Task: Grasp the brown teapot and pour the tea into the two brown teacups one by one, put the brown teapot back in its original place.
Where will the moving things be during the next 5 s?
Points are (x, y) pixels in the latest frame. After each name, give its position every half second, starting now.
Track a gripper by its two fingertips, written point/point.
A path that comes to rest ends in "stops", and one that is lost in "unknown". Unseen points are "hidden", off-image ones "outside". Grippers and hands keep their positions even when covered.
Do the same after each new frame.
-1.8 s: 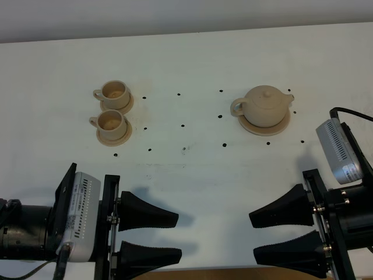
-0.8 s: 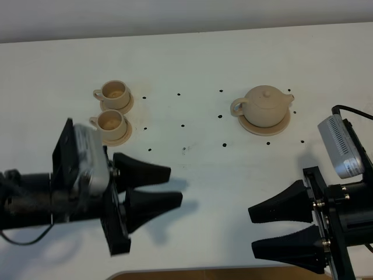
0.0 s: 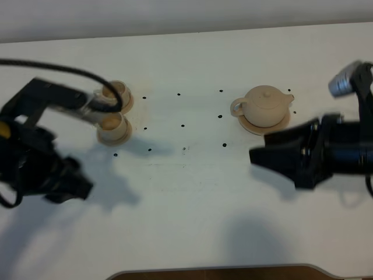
right gripper: (265, 141)/(251, 156) (262, 105)/(246, 120) (259, 70)/(242, 84) (253, 48)/(237, 58) (242, 38)/(228, 44) (220, 52)/(206, 60) (206, 78)/(188, 86) (220, 94)/(201, 100) (229, 108)/(209, 114) (229, 118)/(214, 125) (229, 126)/(217, 135)

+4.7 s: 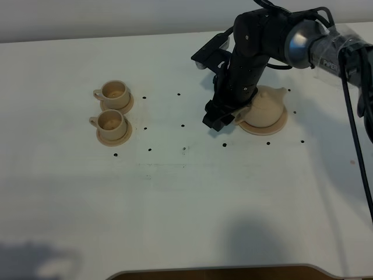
brown teapot: (262, 107) (258, 107) (256, 108) stops
right gripper: (228, 121)/(216, 128) (230, 129)/(218, 139) (242, 135)/(228, 149) (244, 137)/(227, 152) (243, 135)/(224, 153) (248, 135)/(227, 152) (256, 136)/(234, 154) (264, 133)/(241, 150) (267, 115)/(239, 129) (292, 115)/(263, 122) (286, 115)/(258, 122)

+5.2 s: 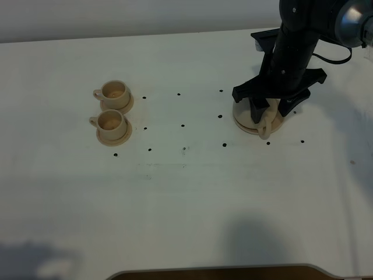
brown teapot: (255, 108) (255, 108) (255, 108) (255, 106) (255, 104) (251, 94) (210, 77) (164, 77) (150, 83) (145, 75) (141, 70)
right gripper: (283, 115)/(256, 122) (283, 120)/(257, 128) (282, 119)/(258, 129) (279, 118)/(263, 125) (277, 117)/(268, 121) (272, 107)/(266, 111) (235, 92)/(229, 96) (193, 90)/(187, 94) (179, 90)/(175, 96) (173, 79)/(171, 85) (169, 68)/(167, 74)

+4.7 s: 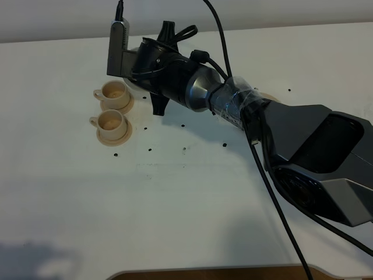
brown teapot: (143, 71) (139, 69) (140, 66) (136, 68) (137, 63) (139, 62) (137, 63) (135, 59) (133, 56) stops
right gripper: (171, 73)/(169, 79) (167, 66)/(166, 71) (167, 60)/(166, 66) (163, 60)/(161, 64) (164, 55)/(160, 57) (164, 51)/(159, 51) (160, 50)/(155, 49) (157, 45)/(151, 43) (154, 39)/(147, 37) (150, 33)/(143, 30) (151, 34)/(144, 31)

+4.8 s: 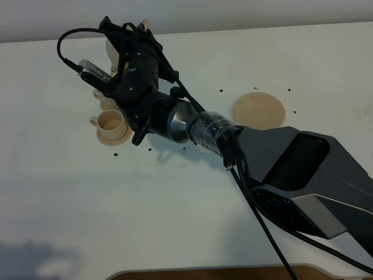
brown teapot: (129, 51) (134, 58) (139, 64) (145, 80) (152, 95) (159, 107) (142, 102) (142, 103) (142, 104) (137, 104) (133, 98)
right gripper: (148, 30)/(141, 26) (155, 41)/(149, 38) (163, 52)/(157, 51) (171, 78)/(166, 80) (180, 103)/(174, 108) (184, 113)/(179, 118) (170, 107)/(168, 114) (170, 105)/(168, 112) (169, 102)/(167, 109) (165, 98)/(162, 102) (161, 90)/(157, 92)

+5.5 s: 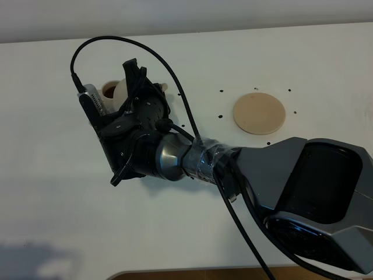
brown teapot: (136, 99) (134, 94) (132, 91) (130, 88) (128, 85) (125, 80) (121, 75) (118, 71) (118, 69) stops
right gripper: (162, 89)/(157, 87) (159, 82)/(153, 79) (156, 77)/(150, 72) (154, 74)/(148, 68) (151, 69)/(144, 63) (147, 63)/(139, 57) (142, 56)/(133, 51) (138, 51)/(130, 47) (137, 49)/(128, 44) stops

